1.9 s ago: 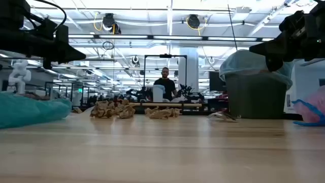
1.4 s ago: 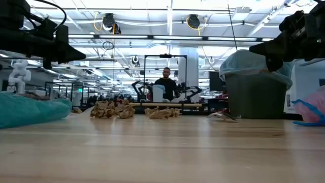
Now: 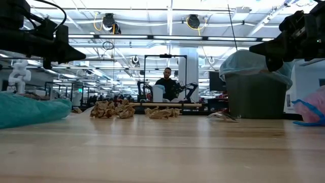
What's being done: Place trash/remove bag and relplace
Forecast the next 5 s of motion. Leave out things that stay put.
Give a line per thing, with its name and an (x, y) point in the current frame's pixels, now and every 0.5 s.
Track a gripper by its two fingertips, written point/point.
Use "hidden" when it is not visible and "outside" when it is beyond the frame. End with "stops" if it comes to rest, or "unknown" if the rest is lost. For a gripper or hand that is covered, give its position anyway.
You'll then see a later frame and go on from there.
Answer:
pink plastic bag with blue drawstring: (314, 107) (314, 107) (314, 107) (314, 107) (314, 107) (314, 107) (313, 107) (312, 108) (243, 58) (233, 40) hidden
robot's right gripper: (249, 49)/(249, 49) (249, 49)/(249, 49) (254, 19)/(254, 19) outside (289, 29)/(289, 29) (309, 56)/(305, 63) (308, 92)/(305, 92) (317, 113)/(317, 113) (205, 39)/(205, 39) (231, 33)/(231, 33) (244, 51)/(244, 51)

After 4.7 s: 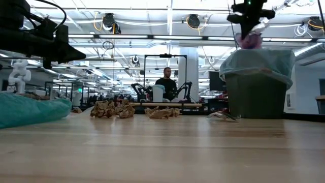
curled white paper scrap: (221, 116) (221, 116) (221, 116) (221, 116) (221, 116) (222, 116) (224, 118) (207, 117) (197, 116) stops
robot's right gripper: (242, 40)/(242, 40) (243, 59)/(244, 59) (242, 62)/(247, 62) (226, 22)/(228, 29) (221, 33)/(218, 39) (212, 82)/(222, 85) (207, 114)/(222, 115) (205, 118)/(206, 118) (192, 66)/(192, 66) (196, 89)/(199, 90) (195, 121)/(198, 113)

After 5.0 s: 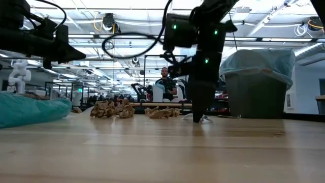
curled white paper scrap: (197, 117) (203, 86) (209, 55) (215, 38) (223, 43) (219, 40) (203, 36) (199, 44) (213, 45) (231, 44) hidden
robot's right gripper: (195, 121)/(198, 113) (179, 80)/(179, 80) (200, 21)/(200, 21) (225, 28)/(225, 28) (234, 36)/(234, 36) (226, 32)/(226, 32) (207, 15)/(207, 15) (208, 40)/(208, 40) (217, 33)/(217, 33) (237, 34)/(237, 34) (251, 58)/(253, 58)

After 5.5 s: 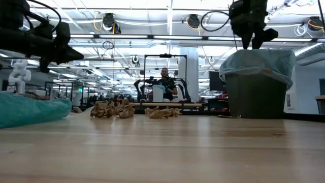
flat paper scrap: (229, 116) (229, 116) (229, 116) (229, 116) (229, 116) (228, 116) (220, 116) (218, 116) (217, 116) (217, 116) (214, 115)
robot's left gripper: (84, 58)/(84, 58) (83, 47)/(83, 47) (79, 42)/(79, 42) (79, 44)/(79, 44) (80, 46)/(80, 46) stops
robot's right gripper: (245, 50)/(253, 54) (223, 10)/(226, 17) (195, 18)/(197, 25) (212, 88)/(215, 86) (215, 111)/(217, 107) (222, 121)/(225, 118) (208, 110)/(208, 110) (197, 78)/(198, 78) (207, 114)/(212, 109) (202, 117)/(206, 114) (207, 119)/(211, 117)

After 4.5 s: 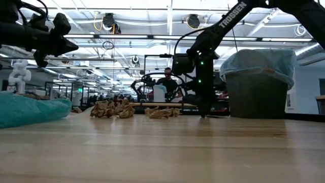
flat paper scrap: (217, 116) (214, 115) (211, 114) (199, 47) (237, 39) hidden hidden hidden hidden hidden hidden
trash bin with light blue liner: (258, 83) (258, 83) (258, 83) (258, 83) (258, 83) (247, 82) (233, 80) (225, 79) stops
robot's left gripper: (80, 48)/(80, 48) (80, 48)/(80, 48) (80, 48)/(80, 48) (80, 46)/(80, 46) (78, 38)/(78, 38) (79, 16)/(79, 16) outside outside (125, 26)/(125, 26) (144, 67)/(144, 67) (148, 94)/(149, 92)
robot's right gripper: (202, 117)/(206, 114) (207, 119)/(211, 117) (201, 110)/(201, 110) (192, 39)/(192, 39) (239, 28)/(239, 28) (236, 66)/(236, 66) (202, 53)/(202, 53) (201, 47)/(204, 51) (206, 17)/(211, 27) outside/(214, 4) outside/(214, 4)

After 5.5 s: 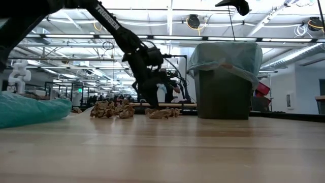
crumpled brown paper strip: (153, 111) (156, 98) (174, 18) hidden hidden hidden hidden hidden hidden hidden hidden
robot's left gripper: (155, 109)/(157, 109) (153, 103)/(153, 103) (173, 17)/(173, 17) (205, 16)/(205, 16) (211, 24)/(213, 17) (165, 41)/(169, 39) (162, 78)/(162, 78) (166, 93)/(169, 90) (166, 109)/(171, 109) (169, 109)/(169, 109) (166, 80)/(166, 80)
robot's right gripper: outside/(214, 5) outside/(214, 5) outside/(213, 2) outside stops

